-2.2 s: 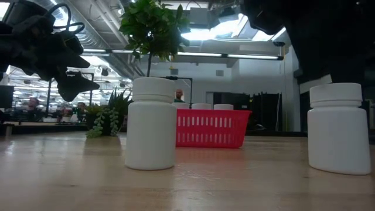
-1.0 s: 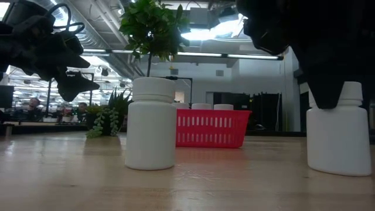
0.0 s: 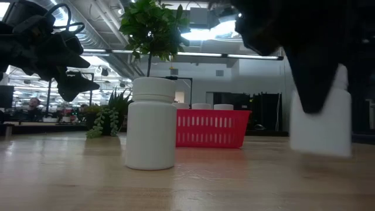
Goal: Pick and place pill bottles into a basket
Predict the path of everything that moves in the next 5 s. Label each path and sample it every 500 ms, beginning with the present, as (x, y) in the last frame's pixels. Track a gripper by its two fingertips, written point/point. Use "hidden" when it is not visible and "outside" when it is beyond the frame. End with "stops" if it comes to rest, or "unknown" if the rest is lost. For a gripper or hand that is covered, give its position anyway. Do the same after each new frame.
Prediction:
white pill bottle: (321, 110) (247, 46) (229, 59) (229, 81) (228, 90) (227, 96) (227, 107) (228, 120) (226, 124) stops
robot's left gripper: (98, 87)/(89, 67) (98, 87)/(89, 67) (98, 87)/(89, 68) (99, 87)/(90, 67) (99, 87)/(90, 67) (99, 87)/(90, 67) (99, 87)/(90, 67) (99, 87)/(90, 67) (99, 87)/(90, 67) (103, 75)/(94, 52) (105, 43)/(88, 16)
robot's right gripper: (311, 114)/(333, 122) (243, 43)/(255, 53) (224, 58)/(234, 65) (223, 81)/(233, 85) (221, 92)/(231, 96) (221, 97)/(231, 100) (224, 107)/(234, 109) (226, 119)/(237, 120) (211, 90)/(229, 97) (185, 12)/(199, 21) outside

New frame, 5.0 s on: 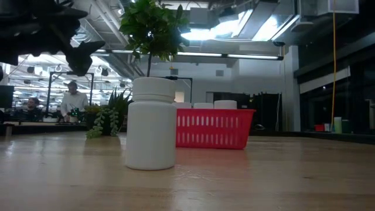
white pill bottle: (152, 124) (152, 124) (152, 124) (152, 124) (151, 124) (144, 124) (142, 124) (144, 124) (139, 120) (170, 64) (192, 57)
robot's left gripper: (105, 43)/(88, 16) (101, 49)/(83, 22) (97, 64)/(79, 38) (94, 72)/(77, 46) (93, 74)/(77, 48) (94, 74)/(78, 49) stops
robot's right gripper: outside outside outside/(146, 24) (117, 10)/(160, 45) (126, 45)/(174, 73) (115, 68)/(169, 94) (108, 97)/(164, 118) (114, 98)/(160, 116) (121, 96)/(153, 110) (168, 26)/(186, 40) (182, 47)/(194, 54)

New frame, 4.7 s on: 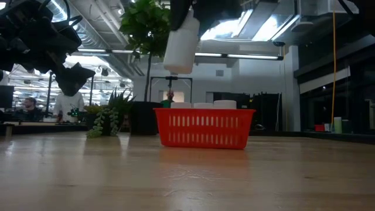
white pill bottle: (226, 124) (226, 124) (226, 124) (230, 124) stops
white pill bottle: (182, 42) (198, 67) (198, 86) (202, 107) (199, 123) (200, 123) (198, 123) stops
robot's left gripper: (94, 74)/(78, 49) (95, 75)/(80, 50) (98, 76)/(85, 52) (98, 76)/(85, 52) (97, 76)/(84, 52) (97, 76)/(84, 52) (98, 76)/(84, 52) outside outside (128, 4)/outside (149, 13)/outside
robot's right gripper: (174, 29)/(189, 40) (191, 56)/(202, 61) (192, 74)/(202, 77) (195, 94)/(205, 95) (191, 110)/(203, 112) (195, 109)/(213, 112) (177, 56)/(197, 65) outside outside outside outside

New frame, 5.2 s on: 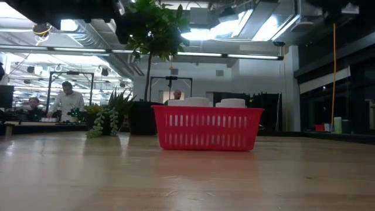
robot's left gripper: (156, 15)/outside (160, 22)/outside (160, 25)/(158, 0) (160, 25)/(158, 1) (160, 25)/(158, 2) (160, 26)/(158, 3) (160, 25)/(157, 2) (148, 47)/(141, 23) (73, 30)/outside (13, 28)/outside outside
robot's right gripper: outside (331, 8)/(311, 24) (316, 39)/(301, 48) (315, 53)/(301, 60) (315, 49)/(301, 57) (311, 17)/(300, 26) (311, 32)/(300, 41) (311, 39)/(300, 47) stops

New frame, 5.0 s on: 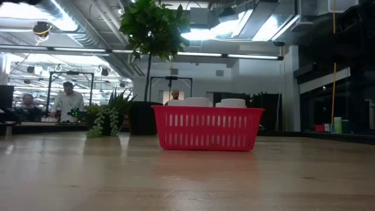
white pill bottle: hidden hidden hidden hidden hidden hidden hidden hidden (95, 7) (136, 43) (162, 69)
robot's left gripper: outside outside outside outside outside outside outside outside outside (162, 25)/(148, 13) (172, 61)/(158, 56)

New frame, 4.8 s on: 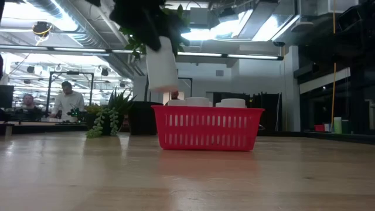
white pill bottle: (233, 124) (233, 124) (233, 124) (232, 124) (228, 124) (222, 123) (218, 123) stops
white pill bottle: (161, 64) (163, 77) (170, 80) (169, 86) (166, 98) (164, 113) (162, 122) stops
red plastic basket: (208, 128) (208, 128) (208, 128) (206, 128) (201, 128) (194, 128) (189, 128) stops
robot's left gripper: (170, 55)/(157, 48) (174, 66)/(160, 61) (180, 70)/(167, 66) (180, 71)/(168, 66) (169, 89)/(156, 86) (170, 105)/(156, 103) (176, 108)/(158, 104) (187, 44)/(173, 28) (140, 10)/(135, 1) (110, 61)/(105, 47) (107, 55)/(98, 44)

